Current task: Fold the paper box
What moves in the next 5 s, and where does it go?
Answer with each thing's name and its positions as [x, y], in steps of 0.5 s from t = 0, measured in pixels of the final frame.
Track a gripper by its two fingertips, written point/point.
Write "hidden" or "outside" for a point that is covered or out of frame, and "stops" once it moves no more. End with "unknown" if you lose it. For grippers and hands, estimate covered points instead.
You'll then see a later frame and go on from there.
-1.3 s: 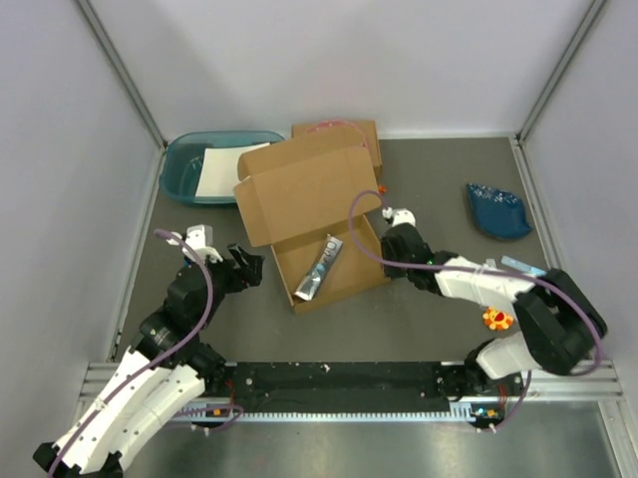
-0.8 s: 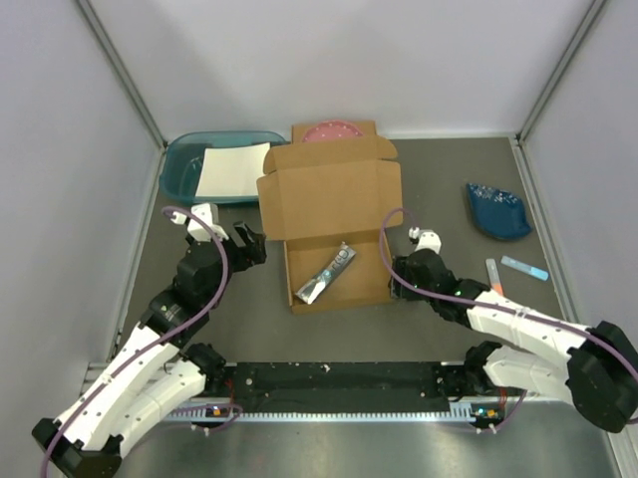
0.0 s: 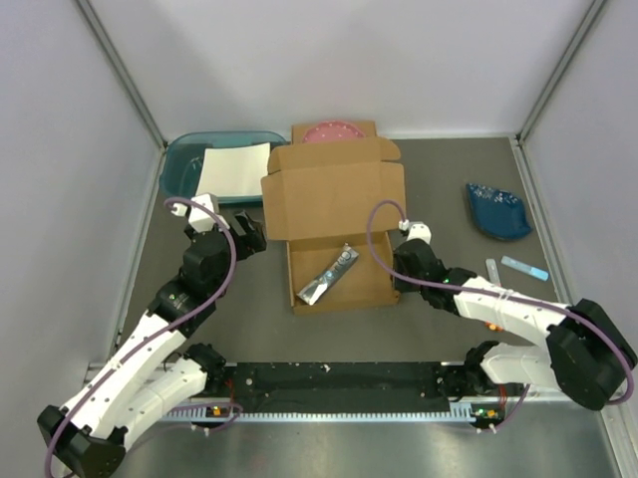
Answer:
brown cardboard box: [335, 223] [337, 224] [339, 224] [341, 225] [342, 225] [345, 227] [347, 229] [348, 230] [350, 232] stops
silver foil packet: [329, 274] [330, 275] [330, 275] [331, 276] [331, 276] [331, 278] [331, 279] [331, 280] [331, 281] [332, 283] [334, 286]
robot's left gripper: [227, 231]/[258, 222] [230, 226]/[260, 216] [242, 206]/[270, 199] [257, 191]/[280, 189] [273, 187]/[279, 187] [281, 186]/[281, 186] [290, 185]/[290, 185] [290, 185]/[290, 185] [292, 185]/[292, 185] [294, 188]/[294, 188] [291, 195]/[291, 195]
robot's right gripper: [393, 276]/[398, 276] [396, 281]/[402, 281] [397, 282]/[410, 281] [397, 265]/[412, 264] [402, 255]/[418, 253] [431, 207]/[460, 214] [412, 187]/[435, 192] [407, 185]/[425, 188] [409, 184]/[416, 185] [403, 191]/[404, 191] [409, 190]/[417, 192]

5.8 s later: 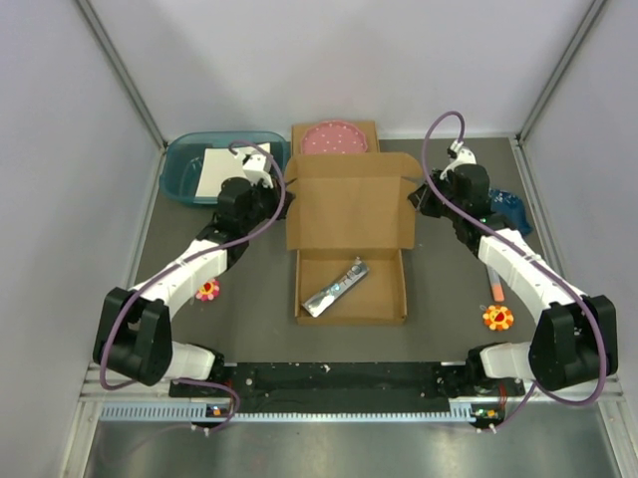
brown cardboard box: [352, 238] [356, 240] [356, 246] [356, 251] [357, 258] [358, 267] [360, 276] [365, 287] [365, 292] stops
robot's left gripper: [293, 194]/[293, 194] [302, 196]/[302, 196] [302, 201]/[302, 201] [300, 211]/[300, 211] [299, 223]/[299, 223] [300, 238]/[300, 238] [306, 252]/[306, 252] [312, 281]/[312, 281] [307, 292]/[307, 292] [308, 297]/[308, 297] [299, 306]/[304, 307]
robot's right gripper: [409, 196]/[411, 197] [411, 201]/[411, 201] [411, 207]/[411, 207] [411, 218]/[411, 218] [410, 226]/[410, 226] [409, 236]/[409, 236] [409, 255]/[409, 255] [405, 281]/[410, 283] [408, 296]/[424, 298] [428, 283]/[442, 280] [390, 279]/[403, 275]

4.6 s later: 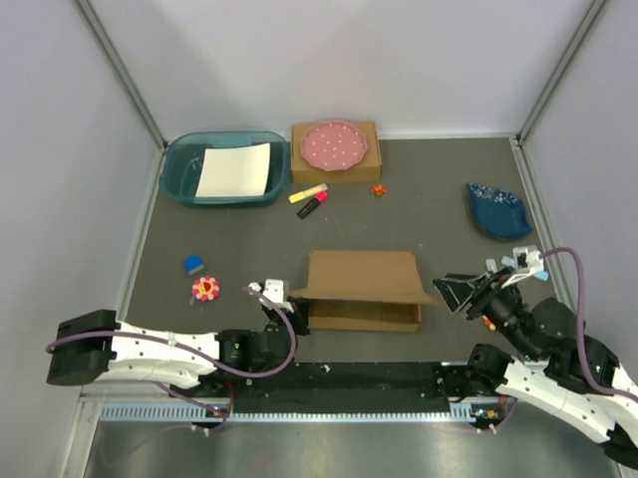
brown cardboard box: [364, 291] [361, 293] [360, 294] [361, 295] [363, 296] [369, 295] [370, 297] [366, 299] [366, 301] [364, 304] [361, 305]
robot's left gripper: [308, 298]/[308, 298] [297, 309]/[306, 312] [295, 313]/[304, 319] [290, 292]/[302, 299] [297, 287]/[309, 290] [308, 288]/[319, 290] [307, 288]/[319, 290] [301, 287]/[315, 289] [300, 287]/[315, 289] [307, 299]/[321, 302] [275, 282]/[295, 283]
robot's right gripper: [434, 277]/[447, 274] [383, 292]/[395, 288] [378, 295]/[389, 292] [376, 293]/[386, 290] [377, 294]/[386, 292] [402, 291]/[424, 292] [400, 309]/[422, 312] [396, 312]/[413, 315] [396, 313]/[415, 315] [396, 312]/[415, 315] [413, 290]/[438, 293]

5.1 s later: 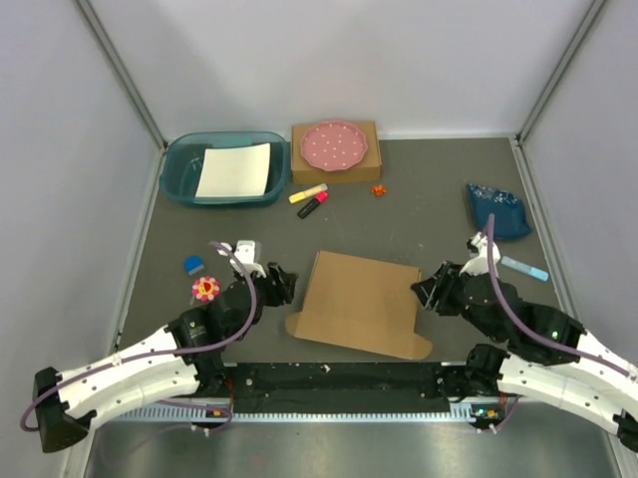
brown cardboard box: [361, 305] [361, 305] [361, 306] [362, 307] [356, 300] [349, 273] [348, 265] [347, 271] stops
robot's left gripper: [276, 272]/[295, 273] [314, 302]/[324, 305] [293, 284]/[314, 287] [285, 290]/[311, 292] [298, 292]/[321, 294] [297, 268]/[316, 265] [298, 261]/[315, 258] [293, 269]/[310, 266] [279, 257]/[289, 255] [280, 271]/[280, 271] [286, 269]/[286, 269]
robot's right gripper: [413, 285]/[426, 285] [394, 319]/[394, 319] [395, 299]/[410, 302] [408, 301]/[436, 310] [391, 299]/[414, 306] [385, 264]/[397, 267] [384, 254]/[396, 257] [382, 262]/[401, 264] [410, 262]/[411, 263] [410, 280]/[410, 280] [405, 285]/[405, 285]

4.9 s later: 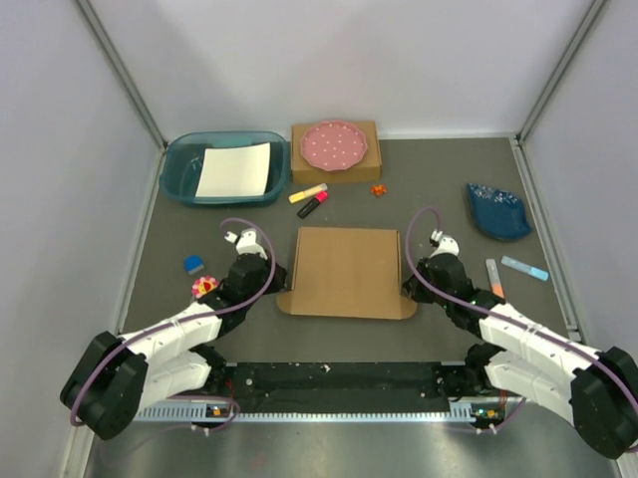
robot's left gripper: [286, 270]/[286, 270] [290, 270]/[290, 270] [291, 274]/[291, 274] [293, 267]/[293, 267] [292, 266]/[292, 266] [293, 259]/[293, 259] [280, 264]/[280, 264] [251, 270]/[257, 268] [226, 256]/[244, 250] [232, 248]/[250, 243] [246, 245]/[263, 243]
robot's right gripper: [406, 283]/[406, 283] [404, 285]/[404, 285] [403, 284]/[403, 284] [409, 276]/[409, 276] [414, 270]/[414, 270] [413, 271]/[413, 271] [416, 276]/[419, 276] [445, 254]/[459, 257] [427, 264]/[446, 259] [415, 271]/[428, 266] [414, 264]/[417, 263]

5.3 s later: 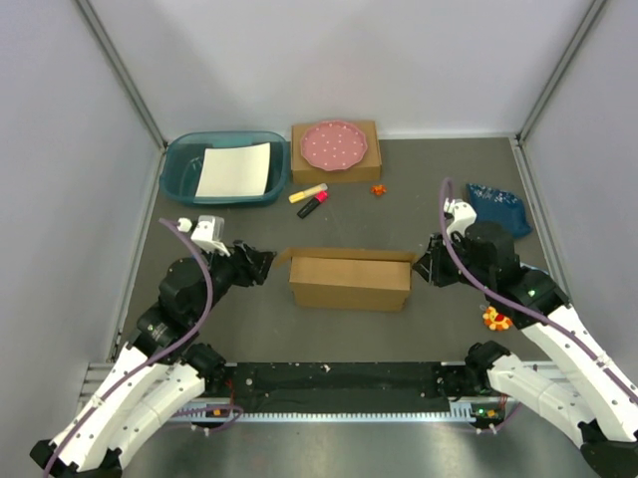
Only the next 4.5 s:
robot's left gripper: [255, 248]/[274, 250] [266, 250]/[284, 259] [277, 252]/[283, 255] stops
robot's right gripper: [414, 264]/[417, 263] [414, 264]/[417, 263] [413, 264]/[417, 263] [412, 265]/[419, 263] [419, 268]/[425, 266] [420, 267]/[420, 267] [416, 267]/[416, 267] [409, 264]/[409, 264] [405, 261]/[405, 261] [402, 260]/[402, 260]

